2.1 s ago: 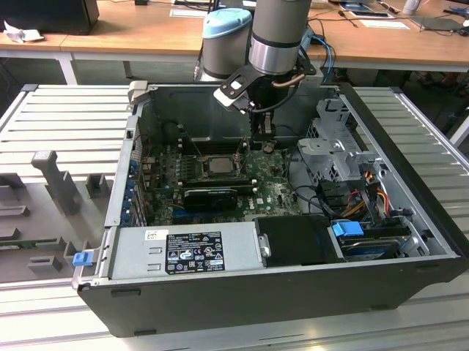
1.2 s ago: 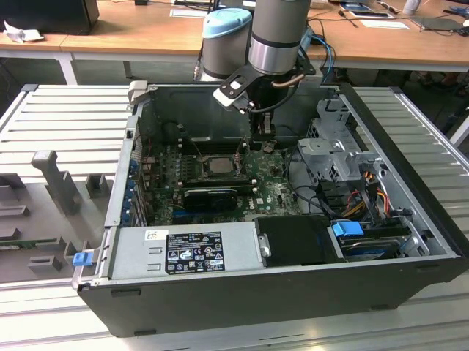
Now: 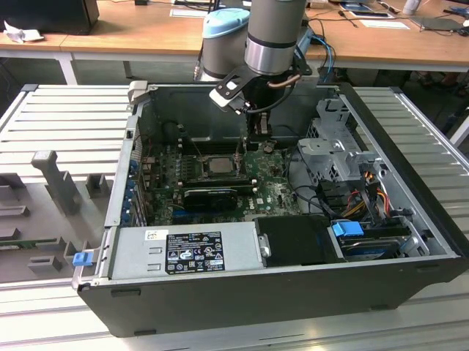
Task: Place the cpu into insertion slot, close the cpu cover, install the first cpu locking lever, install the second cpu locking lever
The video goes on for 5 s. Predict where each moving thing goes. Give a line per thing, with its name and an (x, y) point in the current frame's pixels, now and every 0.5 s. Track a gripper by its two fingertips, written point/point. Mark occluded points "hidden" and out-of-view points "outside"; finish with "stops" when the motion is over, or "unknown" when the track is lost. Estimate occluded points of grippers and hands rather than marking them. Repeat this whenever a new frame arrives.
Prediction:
metal CPU cover: (239, 154) (238, 154) (232, 157) (223, 162) (222, 163) stops
gripper: (252, 150)/(252, 150) (250, 150)/(250, 150) (249, 151)/(249, 150) (248, 151)/(248, 150) (247, 151)/(247, 150) (245, 151)/(245, 150) (243, 152)/(243, 152) (241, 154)/(241, 153) (240, 155)/(240, 155) (236, 157)/(236, 157) (230, 158)/(230, 158)

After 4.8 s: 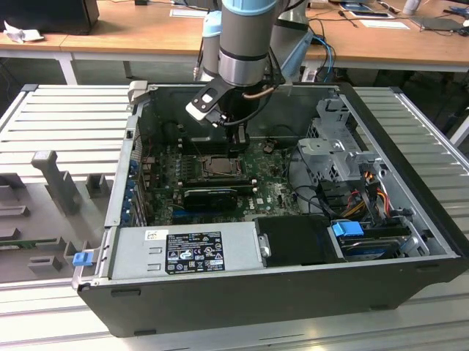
gripper: (232, 158)/(232, 158) (227, 159)/(227, 158) (224, 159)/(224, 159) (223, 159)/(223, 159) (220, 159)/(220, 159) (219, 159)/(219, 159) (219, 158)/(219, 158) (219, 158)/(219, 158) (219, 157)/(219, 157) (219, 154)/(219, 154) (219, 150)/(218, 150)

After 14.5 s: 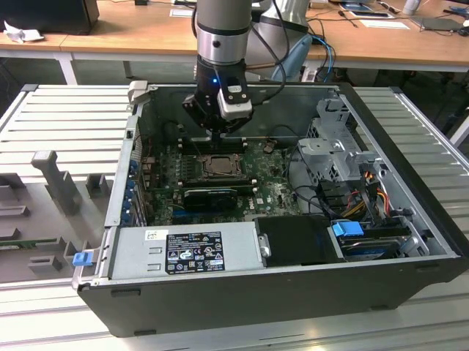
gripper: (217, 147)/(216, 147) (217, 147)/(216, 147) (217, 147)/(216, 147) (217, 147)/(216, 147) (217, 147)/(216, 147) (214, 147)/(213, 147) (205, 147)/(205, 147) stops

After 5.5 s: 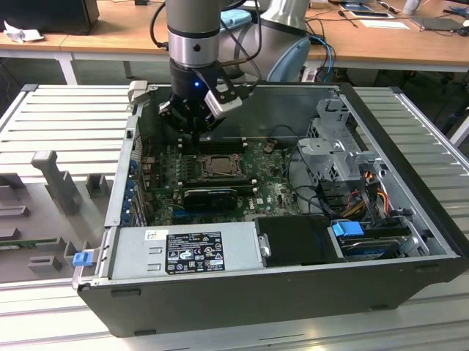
gripper: (195, 148)/(194, 148) (188, 148)/(187, 148) (184, 147)/(183, 147) (183, 146)/(183, 146) (183, 143)/(183, 143) (183, 142)/(183, 142) (184, 140)/(183, 140) (187, 140)/(187, 140) (190, 140)/(190, 140) (192, 140)/(192, 140) (194, 140)/(193, 140)

